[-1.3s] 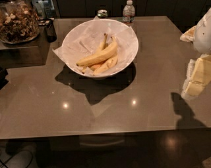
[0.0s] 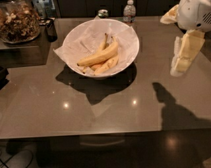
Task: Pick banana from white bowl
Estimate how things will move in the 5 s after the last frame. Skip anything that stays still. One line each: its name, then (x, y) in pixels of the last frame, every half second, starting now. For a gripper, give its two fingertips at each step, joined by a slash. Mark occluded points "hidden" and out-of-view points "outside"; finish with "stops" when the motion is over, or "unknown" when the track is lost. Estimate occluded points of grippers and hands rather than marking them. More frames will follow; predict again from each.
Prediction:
robot gripper: (175, 74)/(162, 21) (163, 60)/(147, 12) (147, 53)/(131, 9) (135, 50)/(119, 8) (132, 48)/(118, 7) (125, 46)/(113, 7) (119, 44)/(109, 13) (111, 41)/(105, 25) (108, 43)/(103, 31) (106, 48)/(101, 35) (105, 53)/(100, 38)

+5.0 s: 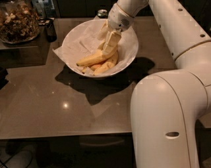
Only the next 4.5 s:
yellow banana: (100, 56) (100, 56) (100, 56) (100, 56) (100, 56) (100, 56) (99, 55) (99, 54) (101, 47) (102, 37)
robot gripper: (105, 53)/(100, 38) (106, 54)/(101, 39) (107, 56)/(102, 41) (108, 57)/(102, 42) (108, 59)/(102, 44) (107, 61)/(101, 47) (106, 59)/(101, 49) (107, 57)/(103, 48) (111, 51)/(108, 41) (114, 44)/(112, 30)

